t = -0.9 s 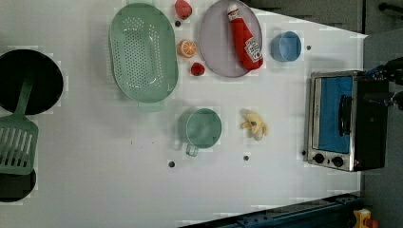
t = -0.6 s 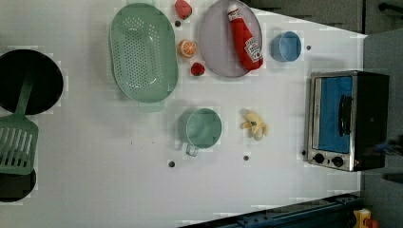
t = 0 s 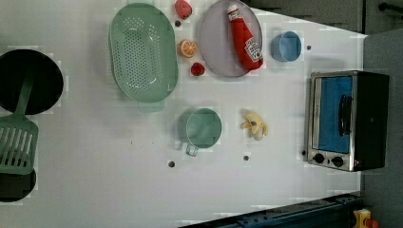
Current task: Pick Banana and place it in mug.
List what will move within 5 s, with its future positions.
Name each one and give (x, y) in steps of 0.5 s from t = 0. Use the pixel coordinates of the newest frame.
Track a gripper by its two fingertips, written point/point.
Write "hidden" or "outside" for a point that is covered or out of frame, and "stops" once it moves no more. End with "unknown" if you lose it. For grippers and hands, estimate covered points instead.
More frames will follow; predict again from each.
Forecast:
peeled yellow toy banana: (254, 125) (254, 125) (254, 125) (254, 128) (254, 127) (278, 127) (333, 126) (295, 149) (247, 148) (220, 140) (210, 134)
black two-finger gripper: outside (300, 126)/(311, 125) (269, 122)/(277, 122) (251, 126)/(259, 126) (249, 124)/(254, 124) (273, 124)/(277, 124) (328, 122)/(332, 124) (288, 144)/(293, 146) (242, 142)/(246, 145) (213, 134)/(218, 137) (209, 128)/(221, 136)

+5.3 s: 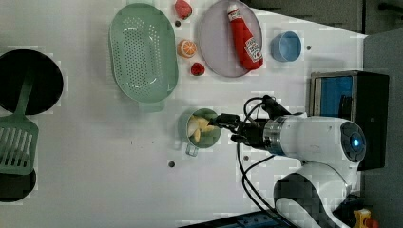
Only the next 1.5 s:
black two-finger gripper: (208, 123)/(230, 138) (247, 117)/(269, 136) (301, 109)/(320, 133) (356, 102)/(370, 130)

